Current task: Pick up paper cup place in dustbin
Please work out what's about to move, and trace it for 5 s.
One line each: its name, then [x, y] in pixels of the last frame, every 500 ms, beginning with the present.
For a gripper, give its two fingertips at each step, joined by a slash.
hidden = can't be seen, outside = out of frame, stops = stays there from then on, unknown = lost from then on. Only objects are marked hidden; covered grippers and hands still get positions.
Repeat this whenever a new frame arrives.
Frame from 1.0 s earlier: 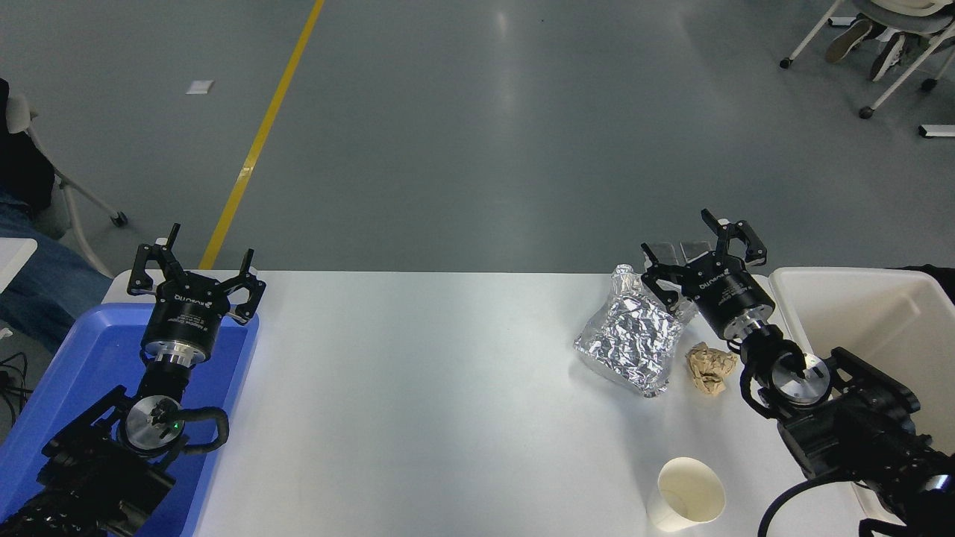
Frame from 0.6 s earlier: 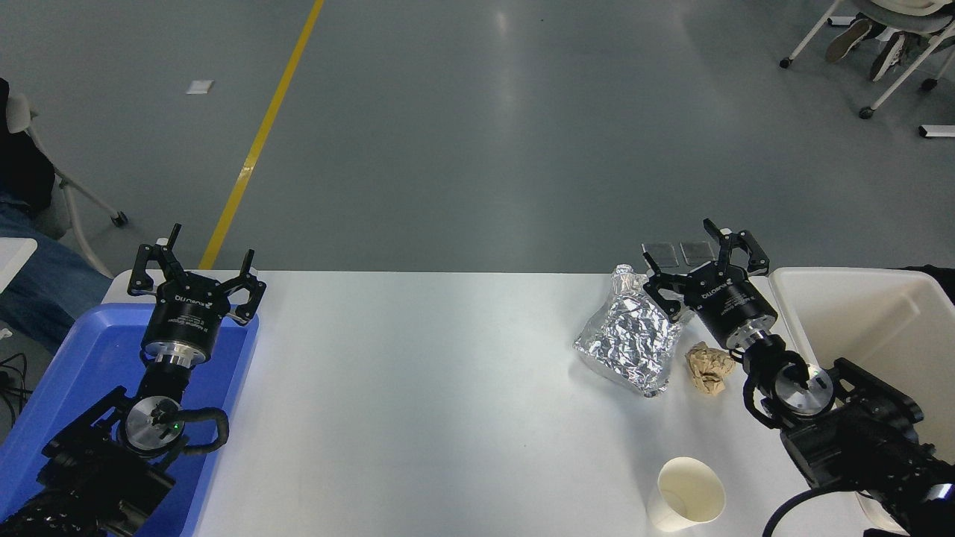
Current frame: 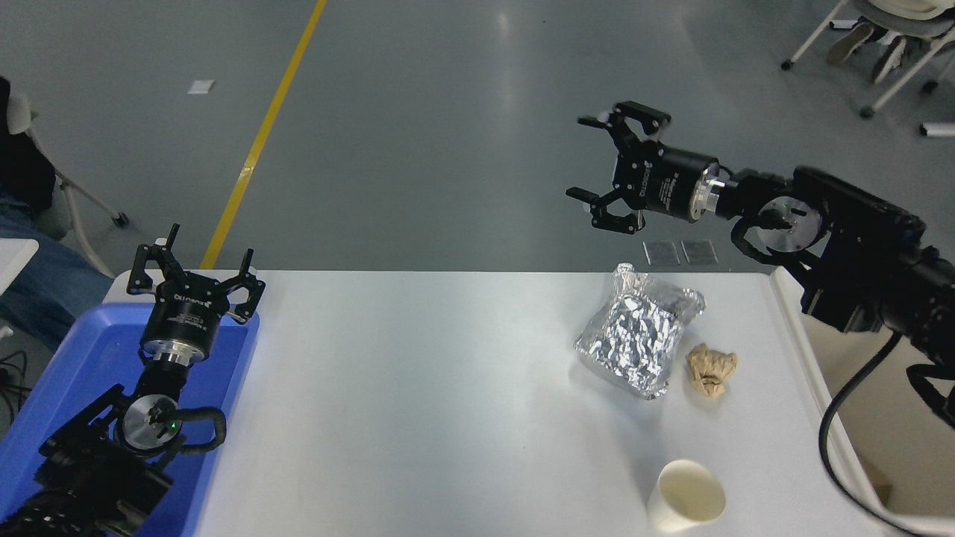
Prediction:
white paper cup: [686, 495] [686, 495] [686, 495] [686, 495] [686, 495] [686, 495] [686, 495] [689, 495] [697, 479] [730, 385] [754, 285]
robot's right gripper: [585, 126]/[569, 193] [517, 229]/[577, 251] [581, 306]/[659, 296] [595, 322]/[677, 313] [621, 345]/[699, 340] [677, 429]/[753, 428] [703, 488]/[765, 491] [713, 510]/[713, 510] [721, 503]/[721, 503] [753, 411]/[753, 411] [774, 288]/[774, 288]

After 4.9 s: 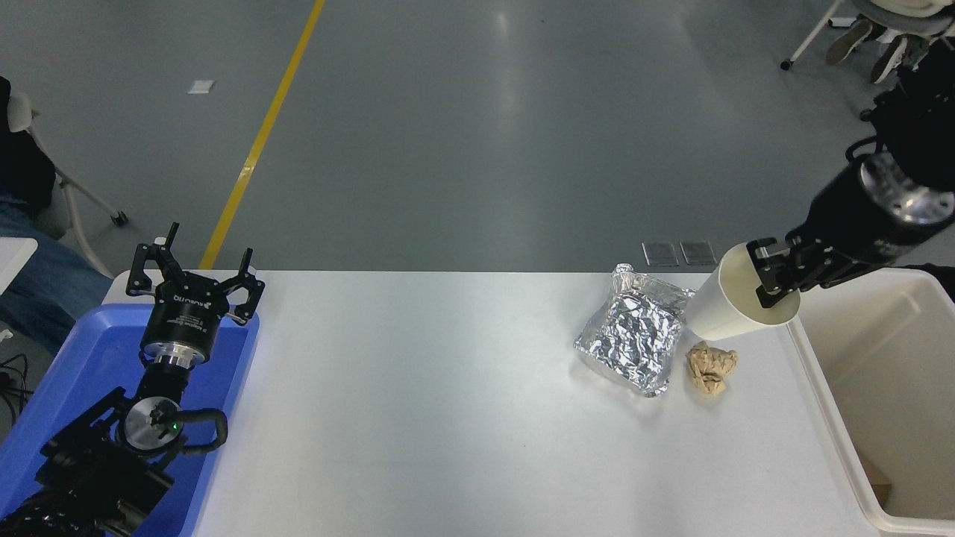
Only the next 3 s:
white paper cup: [742, 294] [806, 251] [917, 273] [913, 349] hidden hidden hidden
robot's right gripper: [774, 302]/[774, 302] [814, 265]/[814, 265] outside [940, 365]/[940, 365] [879, 397]/[948, 430] [857, 352]/[929, 373] [710, 297]/[783, 304]

